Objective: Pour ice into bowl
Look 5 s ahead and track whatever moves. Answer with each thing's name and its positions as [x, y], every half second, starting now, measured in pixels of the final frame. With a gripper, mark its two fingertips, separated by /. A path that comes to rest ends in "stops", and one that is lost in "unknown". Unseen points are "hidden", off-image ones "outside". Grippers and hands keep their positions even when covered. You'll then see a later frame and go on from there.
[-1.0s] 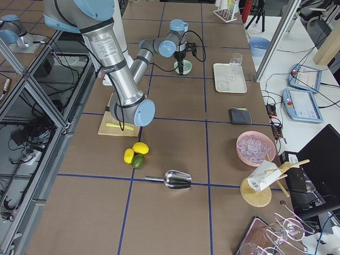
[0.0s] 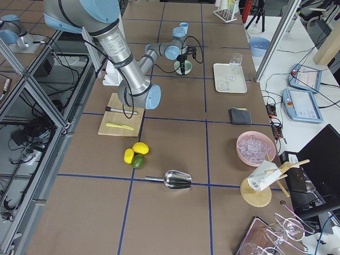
light green bowl: [183, 67] [183, 67] [183, 66] [186, 68] [191, 69] [191, 82] [187, 103] [183, 125] [181, 135] [180, 137] hidden
robot's right gripper: [183, 68]/[183, 75] [183, 72]/[183, 75] [183, 72]/[183, 73] [187, 65]/[187, 66] [194, 71]/[194, 72] [191, 94]/[191, 95] [185, 119]/[185, 120] [182, 135]/[182, 136] [181, 144]/[181, 145] [182, 144]/[182, 148] [188, 141]/[190, 156]

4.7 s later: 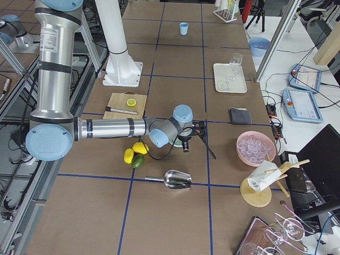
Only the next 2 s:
robot's right gripper: [184, 141]/[185, 149] [190, 146]/[192, 163] [188, 161]/[190, 179] [181, 168]/[182, 187] [178, 169]/[182, 187]

